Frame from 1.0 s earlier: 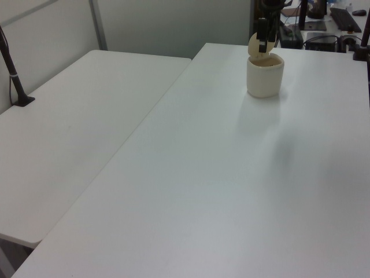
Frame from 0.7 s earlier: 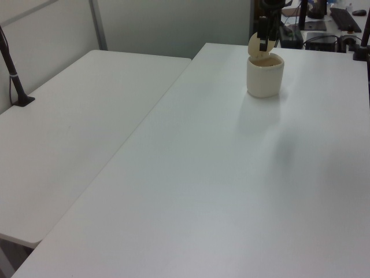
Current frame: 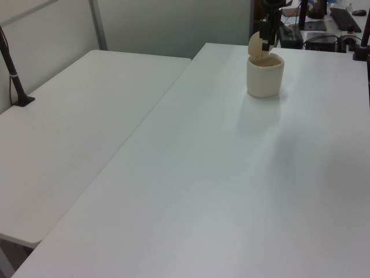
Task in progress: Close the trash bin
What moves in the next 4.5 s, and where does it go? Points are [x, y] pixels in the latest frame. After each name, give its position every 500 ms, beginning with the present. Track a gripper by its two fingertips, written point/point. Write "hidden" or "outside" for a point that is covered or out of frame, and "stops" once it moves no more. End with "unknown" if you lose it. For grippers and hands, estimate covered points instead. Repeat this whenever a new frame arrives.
cream trash bin lid: [262, 43] [262, 43] [262, 43] [262, 43] [262, 43] [263, 46] [265, 55] [264, 60] stops
gripper: [271, 44]/[267, 50] [268, 36]/[268, 36] [265, 26]/[264, 26] [262, 17]/[261, 17] [263, 25]/[262, 25] [266, 38]/[265, 38] [265, 58]/[264, 58] [264, 62]/[263, 63] [270, 44]/[263, 47] [283, 33]/[271, 42]

